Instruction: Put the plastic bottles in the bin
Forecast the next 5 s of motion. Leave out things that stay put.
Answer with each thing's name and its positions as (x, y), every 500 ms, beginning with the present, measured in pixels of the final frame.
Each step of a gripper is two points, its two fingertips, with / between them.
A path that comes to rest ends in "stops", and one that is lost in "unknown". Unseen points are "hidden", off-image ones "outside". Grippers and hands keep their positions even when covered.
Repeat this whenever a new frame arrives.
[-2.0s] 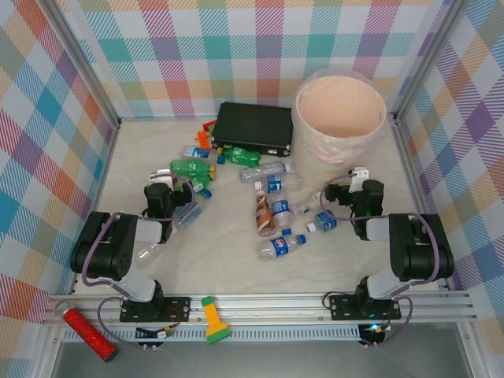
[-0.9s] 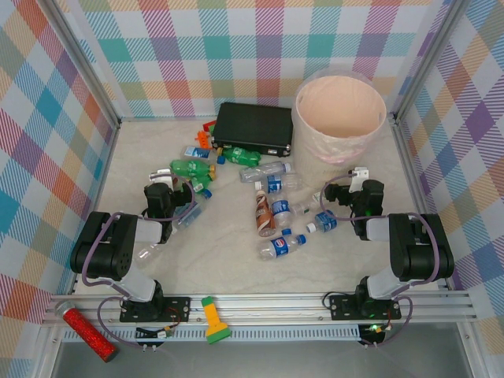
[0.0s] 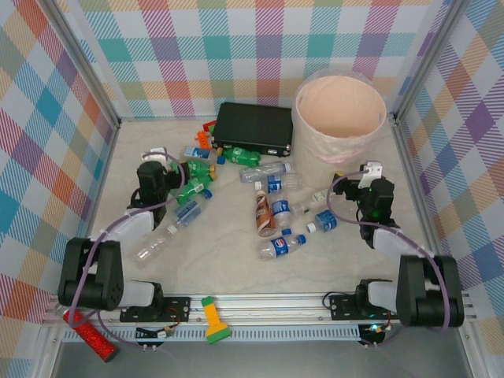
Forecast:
blue-label bottle with white cap: (330, 219) (330, 219) (330, 219) (330, 219) (329, 220) (334, 220) (356, 183) (360, 111) (350, 104) (340, 98) hidden
robot's left gripper: (152, 167)/(180, 164) (146, 163)/(171, 148) (180, 180)/(204, 168) (199, 187)/(225, 181) (199, 185)/(225, 179) (197, 183)/(224, 178) (200, 176)/(227, 171) (201, 171)/(228, 166) (195, 168)/(223, 163) stops
robot's right gripper: (340, 174)/(367, 174) (357, 178)/(379, 194) (340, 206)/(359, 228) (333, 213)/(343, 235) (329, 210)/(338, 231) (333, 211)/(339, 225) (356, 172)/(364, 187) (361, 100)/(367, 116) (348, 84)/(352, 100) (341, 88)/(345, 104) (340, 81)/(348, 111)

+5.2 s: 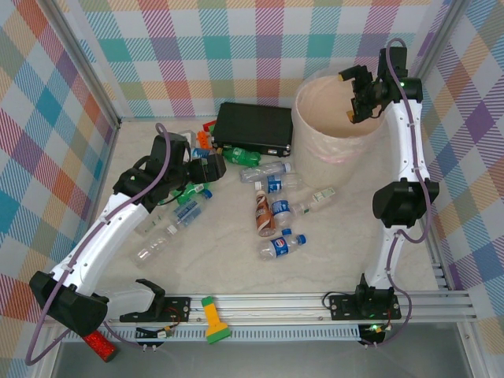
Pepsi bottle with blue cap: (281, 246) (281, 246) (281, 246) (281, 246) (281, 246) (281, 246) (286, 247) (296, 228) (312, 193) (332, 156) (353, 119)
robot's left gripper: (192, 169)/(220, 164) (192, 168)/(220, 164) (191, 162)/(220, 158) (190, 164)/(220, 161) (184, 173)/(214, 169) (180, 178)/(210, 175) (178, 179)/(208, 176) (180, 178)/(210, 175) (185, 169)/(215, 166) (186, 164)/(216, 162) (186, 164)/(216, 162)
robot's right gripper: (340, 82)/(348, 111) (325, 80)/(342, 107) (295, 146)/(324, 158) (292, 211)/(316, 230) (282, 235)/(298, 257) (273, 238)/(285, 259) (278, 243)/(287, 257) (290, 223)/(301, 235) (313, 154)/(329, 162) (332, 108)/(349, 112) (344, 109)/(362, 109)

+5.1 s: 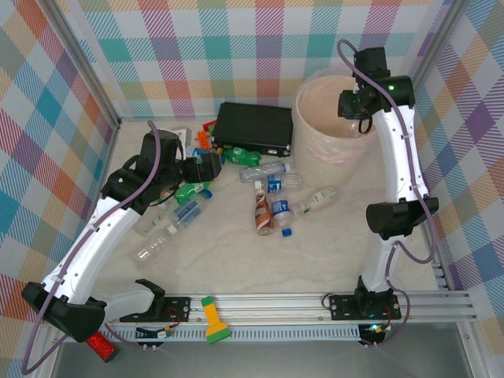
Pepsi bottle with blue cap: (357, 112) (355, 120) (351, 131) (341, 137) hidden hidden (339, 137) stops
blue-label bottle with blue cap: (281, 212) (281, 212) (281, 212) (281, 212) (281, 212) (281, 212) (280, 212) (279, 213) (278, 213) (278, 206) (276, 174)
brown coffee bottle: (263, 213) (263, 213) (263, 213) (263, 213) (263, 213) (263, 213) (263, 213) (258, 212) (253, 212) stops
robot's left gripper: (186, 164)/(216, 162) (186, 164)/(216, 162) (187, 165)/(217, 162) (190, 163)/(219, 160) (202, 164)/(230, 161) (203, 166)/(230, 162) (195, 171)/(223, 167) (197, 182)/(224, 179) (199, 190)/(226, 187) (199, 190)/(226, 187) (197, 182)/(224, 178)
robot's right gripper: (348, 109)/(365, 109) (354, 111)/(370, 112) (344, 112)/(376, 113) (347, 109)/(381, 113) (309, 162)/(342, 160) (275, 198)/(301, 195) (271, 212)/(288, 210) (271, 213)/(288, 211) (270, 216)/(287, 215) (271, 216)/(286, 215) (266, 179)/(283, 178)

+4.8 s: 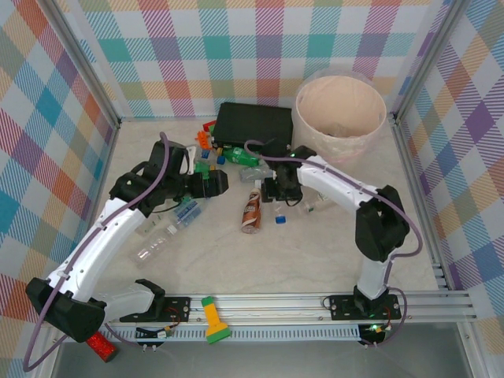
blue-label bottle with blue cap: (278, 196) (290, 142) (329, 109) (368, 95) (359, 103) (353, 113) hidden hidden hidden hidden hidden
robot's left gripper: (198, 186)/(225, 183) (199, 176)/(226, 173) (199, 173)/(226, 170) (198, 172)/(226, 169) (196, 171)/(224, 168) (196, 171)/(224, 168) (196, 171)/(224, 168) (201, 176)/(228, 174) (219, 178)/(243, 176) (235, 179)/(258, 177) (233, 178)/(256, 177)
robot's right gripper: (269, 200)/(285, 199) (272, 142)/(290, 140) (325, 109)/(342, 113) (358, 90)/(374, 96) (351, 99)/(366, 105) (344, 99)/(373, 109) (348, 93)/(378, 104) (347, 127)/(375, 142) (338, 187)/(356, 211) (325, 192)/(337, 217) (323, 189)/(333, 212)

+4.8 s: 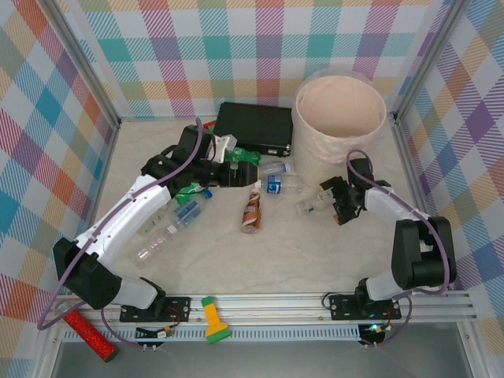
clear bottle with white and green label: (320, 199) (320, 201) (327, 217) (327, 216) (343, 209) (360, 177) (356, 119) (343, 108) (338, 112) hidden hidden
robot's left gripper: (234, 178)/(257, 177) (232, 178)/(255, 177) (231, 179)/(255, 178) (230, 178)/(254, 177) (229, 177)/(253, 176) (225, 170)/(250, 170) (217, 164)/(244, 162) (205, 162)/(233, 160) (203, 163)/(231, 160) (203, 164)/(231, 161) (205, 169)/(233, 165)
robot's right gripper: (324, 191)/(335, 215) (324, 191)/(333, 212) (330, 206)/(339, 223) (330, 207)/(338, 219) (342, 202)/(350, 215) (369, 164)/(381, 177) (365, 92)/(380, 101) (347, 85)/(359, 94) (340, 93)/(351, 101) (333, 90)/(356, 106) (339, 84)/(363, 99)

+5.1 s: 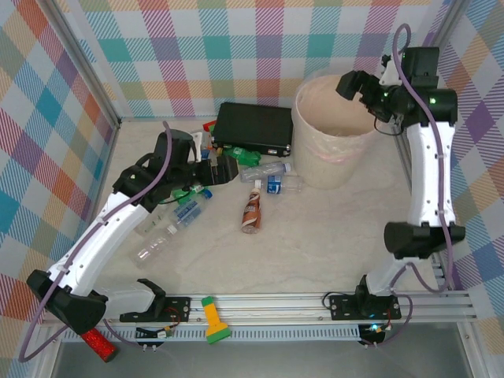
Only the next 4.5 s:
brown coffee bottle: (252, 211) (252, 211) (252, 211) (252, 211) (251, 209) (272, 147) (298, 119) (311, 106) (322, 96) (328, 90)
robot's left gripper: (207, 171)/(235, 167) (224, 195)/(250, 191) (231, 219)/(256, 218) (239, 223)/(261, 224) (243, 220)/(258, 221) (267, 162)/(282, 160) (299, 133)/(311, 127) (312, 124)/(322, 117) (330, 102)/(336, 93) (332, 105)/(340, 91)
robot's right gripper: (340, 89)/(364, 104) (331, 130)/(354, 141) (322, 161)/(344, 169) (320, 172)/(342, 179) (321, 172)/(344, 179) (326, 178)/(349, 185) (331, 183)/(356, 190) stops

